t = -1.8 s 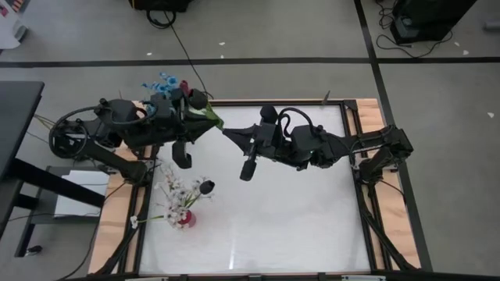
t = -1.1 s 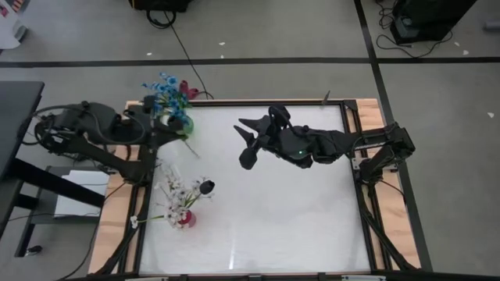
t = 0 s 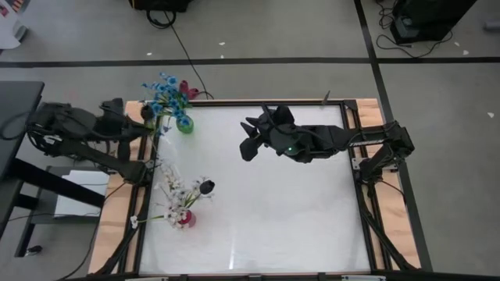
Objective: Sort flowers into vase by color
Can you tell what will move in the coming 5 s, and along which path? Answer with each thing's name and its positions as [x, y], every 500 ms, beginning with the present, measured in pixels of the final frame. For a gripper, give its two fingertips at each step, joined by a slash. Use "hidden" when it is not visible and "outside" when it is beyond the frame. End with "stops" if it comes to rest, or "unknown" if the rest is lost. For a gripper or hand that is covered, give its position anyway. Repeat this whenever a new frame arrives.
black tulip with green leaves: [152, 132] [157, 155] [136, 171] [137, 178] [143, 183] [148, 187] [147, 189] [143, 197] [138, 197] [136, 198] [141, 194]
robot's left gripper: [154, 129]/[154, 130] [161, 157]/[161, 158] [136, 172]/[136, 172] [133, 179]/[133, 180] [143, 185]/[142, 186] [152, 190]/[151, 191] [152, 190]/[151, 191] [148, 205]/[147, 206] [146, 198]/[145, 199] [142, 202]/[142, 202] [147, 202]/[146, 203]
robot's right gripper: [242, 122]/[247, 118] [249, 133]/[254, 129] [253, 138]/[258, 135] [251, 138]/[256, 135] [249, 138]/[254, 134] [249, 138]/[254, 135] [248, 141]/[253, 137] [248, 143]/[252, 139] [247, 145]/[251, 141] [246, 152]/[249, 148] [243, 151]/[246, 147]

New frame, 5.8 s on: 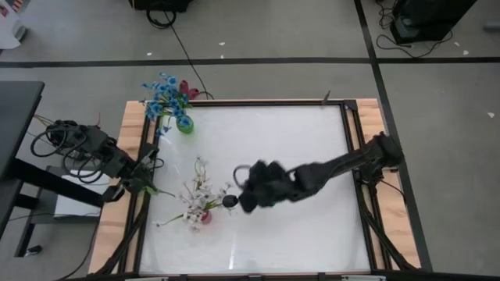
black tulip with green leaves: [148, 187] [153, 160] [177, 143] [196, 128] [210, 120] [215, 117] [216, 113] [216, 111] [216, 114] [211, 119] [190, 141]
robot's left gripper: [156, 192]/[156, 193] [160, 161]/[159, 162] [180, 142]/[180, 143] [200, 123]/[200, 124] [215, 118]/[216, 119] [218, 116]/[219, 117] [215, 112]/[219, 120] [216, 112]/[221, 122] [222, 114]/[224, 119] [222, 117]/[222, 118] [193, 142]/[193, 143]
robot's right gripper: [243, 182]/[247, 179] [242, 177]/[247, 172] [230, 143]/[234, 136] [220, 135]/[222, 126] [221, 130]/[221, 121] [223, 126]/[223, 122] [220, 115]/[220, 114] [220, 120]/[220, 120] [221, 123]/[221, 123] [221, 122]/[221, 121] [226, 117]/[228, 111]

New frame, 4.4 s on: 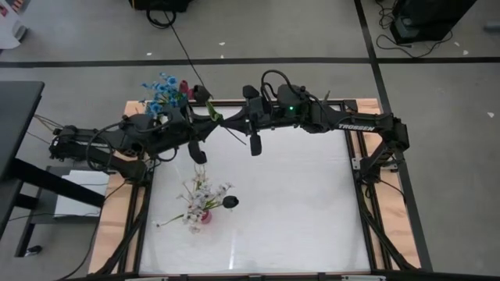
black tulip with green leaves: [216, 114] [195, 137] [176, 154] [151, 169] [148, 185] [152, 193] [160, 198] [170, 202] [178, 202] [187, 201] [182, 205]
black tulip with bare stem: [220, 205] [220, 205] [220, 205] [220, 205] [220, 205] [220, 205] [220, 205] [220, 205] [215, 201] [211, 197] [217, 209]
red vase: [204, 216] [204, 216] [204, 216] [204, 216] [204, 216] [204, 216] [204, 216] [204, 216] [204, 216] [203, 216] [191, 221]
robot's left gripper: [223, 117]/[223, 118] [199, 136]/[200, 137] [179, 153]/[179, 154] [160, 160]/[160, 161] [161, 187]/[160, 187] [161, 195]/[160, 196] [169, 197]/[168, 198] [180, 203]/[179, 204] [185, 204]/[184, 205] [193, 199]/[192, 201] [192, 197]/[191, 198]
robot's right gripper: [221, 122]/[221, 122] [225, 114]/[227, 108] [230, 122]/[233, 118] [237, 132]/[242, 128] [245, 147]/[250, 145] [241, 183]/[245, 180] [224, 210]/[227, 204] [204, 210]/[208, 200] stops

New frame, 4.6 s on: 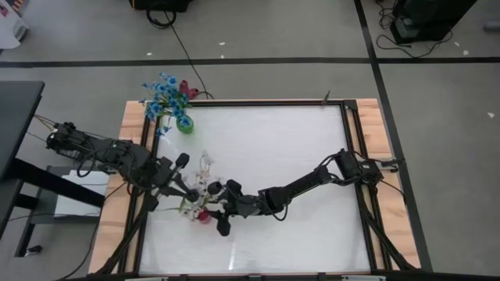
black tulip with green leaves: [188, 201] [181, 205] [177, 208] [190, 205] [202, 203] [202, 214] [200, 216] [199, 217] [197, 215] [204, 209] [226, 207]
black tulip with bare stem: [210, 196] [219, 212] [227, 222] [227, 208] [227, 194] [230, 192] [230, 190] [230, 190] [230, 190] [238, 187] [248, 174]
red vase: [203, 215] [188, 223] [174, 229] [168, 230] [161, 232] [159, 232] [159, 232] [159, 232] [159, 232] [173, 227] [195, 211]
white flower bunch: [198, 193] [204, 201] [209, 207] [210, 200] [211, 193] [213, 193] [213, 193] [213, 193] [213, 193] [223, 187] [233, 164]
robot's left gripper: [194, 198]/[193, 200] [191, 196]/[189, 198] [180, 205]/[178, 207] [183, 203]/[180, 206] [196, 183]/[192, 194] [185, 175]/[186, 184] [170, 203]/[175, 213] [169, 215]/[175, 228] [172, 216]/[176, 225] [188, 215]/[190, 220] [209, 197]/[212, 203]
robot's right gripper: [203, 211]/[207, 200] [203, 212]/[206, 202] [202, 213]/[205, 202] [201, 206]/[204, 195] [233, 191]/[240, 184] [285, 177]/[296, 172] [290, 168]/[300, 163] [289, 174]/[299, 168] [288, 177]/[298, 170] [292, 180]/[301, 172] [300, 176]/[309, 168]

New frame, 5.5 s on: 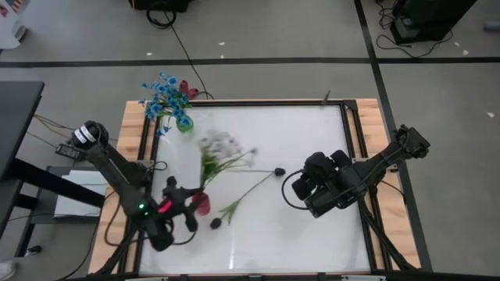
red vase: [201, 203] [195, 202] [189, 205] [184, 208] [178, 212] stops
white flower bunch: [217, 158] [194, 173] [185, 180] [177, 186] [172, 192] [169, 187] stops
robot's left gripper: [206, 189]/[209, 195] [195, 191]/[197, 197] [185, 202]/[186, 209] [185, 199]/[187, 212] [181, 203]/[181, 218] [181, 197]/[181, 212] [178, 202]/[177, 217] [169, 197]/[167, 213] [144, 202]/[145, 215] [133, 213]/[137, 222] [132, 219]/[136, 228]
robot's right gripper: [302, 170]/[312, 163] [295, 171]/[305, 165] [295, 182]/[304, 176] [289, 191]/[302, 188] [281, 194]/[294, 194] [267, 185]/[277, 187] [266, 181]/[277, 184] [265, 177]/[275, 180] [255, 175]/[265, 178] [253, 167]/[260, 171] [254, 170]/[261, 175]

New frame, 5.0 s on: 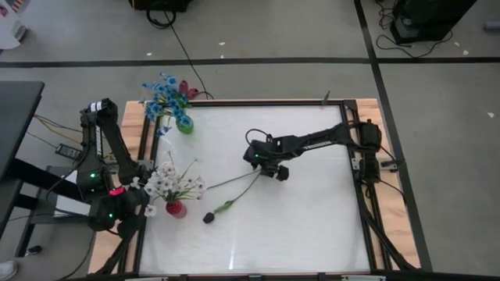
black tulip with green leaves: [232, 200] [236, 204] [247, 201] [274, 201] [301, 200] [306, 201] [308, 198] stops
black tulip with bare stem: [242, 176] [246, 188] [250, 182] [266, 184] [283, 185] [287, 187] [285, 185] [250, 162] [239, 180] [242, 171] [241, 169]
robot's left gripper: [132, 219]/[136, 228] [132, 224]/[135, 232] [126, 239]/[128, 247] [108, 245]/[110, 253] [119, 245]/[120, 253] [127, 247]/[126, 257] [126, 250]/[126, 258] [127, 269]/[121, 277] [152, 244]/[138, 255] [216, 177]/[216, 188] [246, 167]/[248, 177]
robot's right gripper: [254, 170]/[261, 175] [258, 170]/[259, 171] [252, 157]/[253, 157] [278, 167]/[280, 165] [269, 170]/[276, 163] [270, 177]/[275, 170] [271, 175]/[272, 174] [245, 153]/[245, 153] [234, 167]/[234, 167] [241, 163]/[241, 162] [238, 162]/[238, 161]

